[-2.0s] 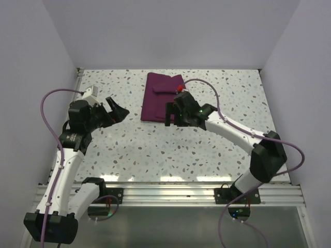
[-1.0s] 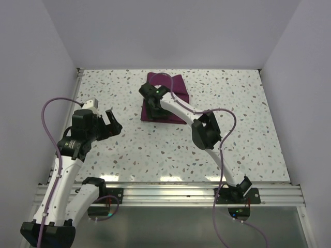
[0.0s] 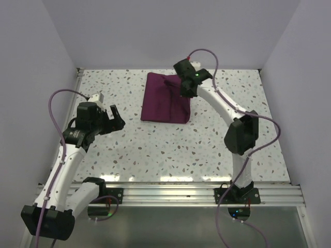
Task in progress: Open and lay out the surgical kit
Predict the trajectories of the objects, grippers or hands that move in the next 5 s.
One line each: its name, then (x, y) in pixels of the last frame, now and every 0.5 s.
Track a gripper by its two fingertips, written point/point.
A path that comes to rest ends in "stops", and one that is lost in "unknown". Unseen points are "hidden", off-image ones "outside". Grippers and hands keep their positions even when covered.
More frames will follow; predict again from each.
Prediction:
purple cloth wrap: (166, 99) (183, 101) (184, 101) (184, 101) (180, 102) (165, 101) stops
robot's left gripper: (107, 127)/(124, 123) (134, 117)/(151, 118) (164, 110)/(176, 114) (165, 116)/(167, 117) (130, 91)/(130, 91) (99, 128)/(116, 124) (100, 129)/(116, 124) (99, 134)/(115, 128) (98, 139)/(115, 133) stops
robot's right gripper: (187, 96)/(187, 96) (219, 126)/(220, 126) (218, 114)/(234, 118) (218, 108)/(234, 113) (213, 93)/(228, 98) (204, 89)/(219, 94) (211, 83)/(223, 89) (210, 83)/(220, 88) (210, 83)/(218, 88) (212, 87)/(214, 89) (213, 89)/(213, 89)

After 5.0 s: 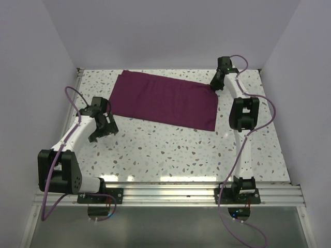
purple cloth wrap: (165, 101) (165, 100) (165, 100) (164, 101) (164, 101) (158, 119) (156, 127) stops
robot's left gripper: (97, 140)/(114, 134) (97, 141)/(114, 135) (98, 140)/(114, 134) (97, 140)/(114, 134) (91, 120)/(109, 114) (95, 127)/(113, 121) (97, 125)/(115, 120) (102, 118)/(118, 114) (118, 112)/(131, 110) (132, 114)/(142, 113) (138, 113)/(138, 113)
robot's right gripper: (213, 89)/(213, 89) (209, 84)/(210, 84) (210, 91)/(211, 92) (209, 97)/(209, 97) (191, 103)/(191, 103) (206, 160)/(206, 160) (202, 170)/(220, 168) (182, 139)/(200, 137) (186, 138)/(205, 136) (195, 139)/(214, 137) (197, 138)/(216, 138)

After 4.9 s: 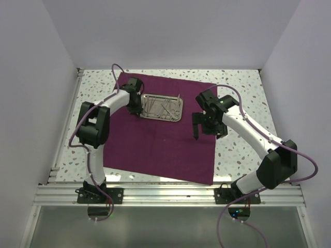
purple cloth wrap: (156, 128) (156, 128) (156, 128) (156, 128) (156, 128) (156, 128) (158, 128) (157, 125) (158, 119) (161, 120) (163, 120)
steel instrument tray: (161, 107) (160, 111) (157, 125) (157, 141) (158, 152) (158, 152) (160, 152) (162, 149) (168, 137) stops
steel scissors: (177, 105) (177, 109) (178, 126) (183, 142) (184, 150) (183, 150) (185, 150) (187, 145) (189, 129) (190, 130) (191, 132)
steel scissors: (170, 112) (170, 116) (169, 131) (172, 149) (173, 159) (173, 160) (175, 161) (178, 156) (183, 139) stops
steel tweezers: (167, 107) (167, 111) (167, 127) (167, 143) (170, 151) (170, 151) (172, 152) (175, 148) (180, 133) (181, 133) (181, 135)
robot's left gripper: (137, 114)/(139, 114) (136, 115)/(136, 115) (131, 125)/(131, 125) (131, 147)/(131, 147) (124, 157)/(138, 156) (124, 144)/(143, 141) (123, 140)/(141, 138) (125, 136)/(143, 134) (128, 130)/(146, 128) (129, 128)/(147, 127) (128, 130)/(146, 130)
robot's right gripper: (197, 138)/(216, 138) (198, 138)/(217, 137) (197, 138)/(216, 137) (198, 137)/(216, 136) (200, 136)/(218, 136) (207, 136)/(223, 141) (210, 139)/(212, 139) (207, 129)/(207, 129) (201, 107)/(201, 107) (211, 130)/(213, 130) (209, 122)/(226, 125)

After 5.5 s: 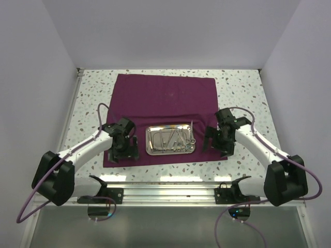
steel instrument tray: (170, 139) (170, 139) (170, 139) (171, 145) (171, 148) stops
steel scissors: (191, 134) (191, 134) (191, 134) (193, 140) (193, 143) (193, 143) (193, 143) (193, 141) (191, 140) (187, 130) (186, 129)
steel scissors: (185, 143) (185, 143) (185, 143) (186, 150) (186, 154) stops
steel tweezers: (182, 137) (182, 137) (182, 137) (184, 143) stops
robot's left gripper: (118, 162)/(135, 159) (120, 163)/(135, 160) (127, 161)/(127, 161) (125, 159)/(125, 159) (114, 162)/(132, 159) (117, 146)/(136, 144) (116, 145)/(135, 143) (115, 145)/(134, 143) stops
robot's right gripper: (203, 151)/(220, 156) (203, 146)/(216, 150) (210, 149)/(210, 149) (212, 157)/(212, 157) (209, 155)/(225, 158) (196, 129)/(205, 130) (192, 132)/(200, 132) (192, 131)/(194, 132) (192, 131)/(192, 131) (189, 112)/(189, 112) (186, 98)/(195, 100)

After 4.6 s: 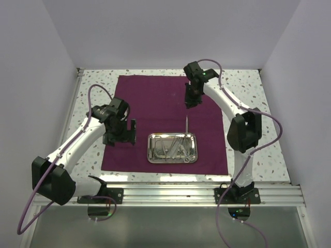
steel scissors: (186, 128) (186, 129) (186, 129) (186, 129) (185, 126) (183, 105) (193, 102) stops
robot's left gripper: (115, 145)/(133, 144) (113, 144)/(132, 143) (114, 144)/(133, 143) (114, 144)/(132, 142) (112, 145)/(131, 143) (112, 145)/(131, 143) (111, 142)/(130, 140) (105, 126)/(125, 122) (110, 130)/(129, 127) (108, 137)/(127, 134) (105, 139)/(124, 136)
robot's right gripper: (188, 108)/(188, 108) (187, 104)/(197, 106) (187, 128)/(196, 128) (184, 126)/(190, 127) (185, 126)/(185, 126) (183, 102)/(184, 102) (189, 99)/(198, 100) (193, 108)/(208, 108) (189, 142)/(194, 141) (181, 150)/(186, 149) (181, 151)/(186, 150)

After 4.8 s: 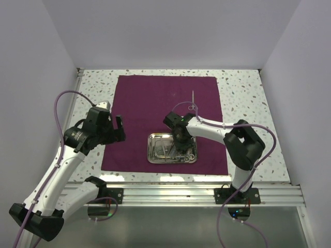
steel scissors: (186, 152) (187, 152) (187, 151) (187, 151) (186, 151) (184, 138) (184, 122) (184, 107) (184, 102) (185, 101) hidden
steel tweezers: (184, 145) (184, 145) (184, 145) (184, 145) (184, 145) (182, 138) (182, 130) (184, 127) stops
robot's left gripper: (105, 139)/(124, 135) (104, 139)/(123, 136) (106, 140)/(124, 137) (106, 141)/(125, 137) (107, 140)/(125, 136) (107, 139)/(125, 135) (106, 140)/(124, 135) (105, 141)/(123, 137) (101, 146)/(120, 142) (101, 149)/(120, 144) (105, 146)/(123, 142)
robot's right gripper: (181, 152)/(186, 151) (181, 150)/(186, 149) (181, 147)/(186, 146) (183, 147)/(188, 146) (183, 148)/(185, 147) (185, 144)/(185, 144) (185, 119)/(186, 119) (184, 102)/(185, 102) (184, 97)/(185, 98) (184, 96)/(197, 97) (179, 117)/(192, 116)

